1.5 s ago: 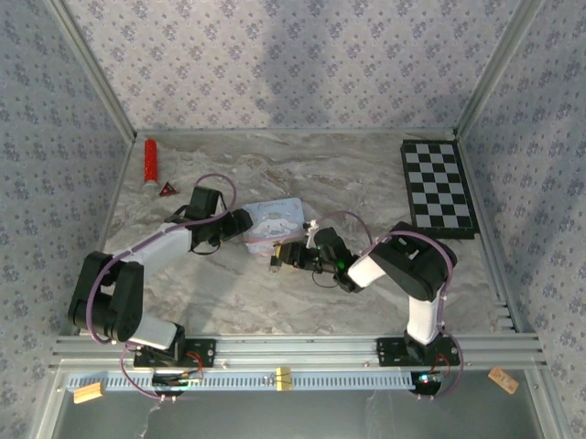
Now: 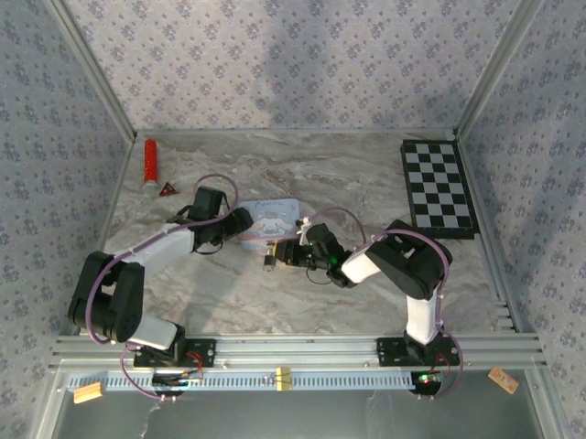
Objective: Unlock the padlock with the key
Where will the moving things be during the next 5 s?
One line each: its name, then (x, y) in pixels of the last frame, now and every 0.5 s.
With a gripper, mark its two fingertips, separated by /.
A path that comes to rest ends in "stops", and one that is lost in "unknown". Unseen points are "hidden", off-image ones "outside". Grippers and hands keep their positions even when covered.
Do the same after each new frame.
light blue tin box: (269, 224) (269, 225) (269, 226) (268, 227) (269, 228) (270, 226) (271, 225) (272, 221) (274, 204) (276, 190) (275, 185)
small black padlock: (269, 258) (270, 258) (271, 259) (272, 259) (277, 257) (281, 254) (285, 252) (289, 250) (292, 252) stops
small silver key: (268, 268) (268, 268) (268, 268) (268, 268) (272, 266) (275, 263) (277, 259) (280, 256) (284, 258) stops
robot's left gripper: (229, 229)/(249, 219) (229, 231)/(248, 220) (227, 239)/(246, 227) (232, 245)/(250, 232) (235, 250)/(253, 235) (235, 251)/(253, 236) (235, 252)/(253, 236) (234, 241)/(254, 227) (238, 221)/(258, 209) (242, 200)/(264, 192) (237, 192)/(261, 187)
robot's right gripper: (273, 247)/(276, 248) (270, 247)/(273, 247) (271, 247)/(272, 247) (278, 248)/(278, 248) (284, 247)/(284, 247) (287, 244)/(287, 244) (291, 241)/(291, 241) (301, 244)/(301, 244) (323, 249)/(323, 249) (339, 241)/(348, 245) (352, 247)/(371, 252)

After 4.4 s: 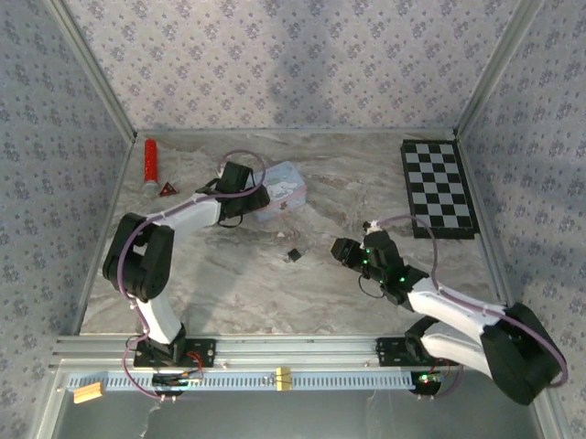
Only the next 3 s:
robot's left gripper: (241, 203)/(263, 194) (239, 192)/(262, 186) (205, 185)/(238, 180) (155, 220)/(189, 214) (161, 213)/(194, 210) stops
robot's right gripper: (334, 241)/(342, 245) (352, 246)/(368, 251) (354, 229)/(385, 231) (378, 215)/(413, 212) (385, 211)/(418, 208) (389, 210)/(421, 210) (395, 204)/(427, 206)

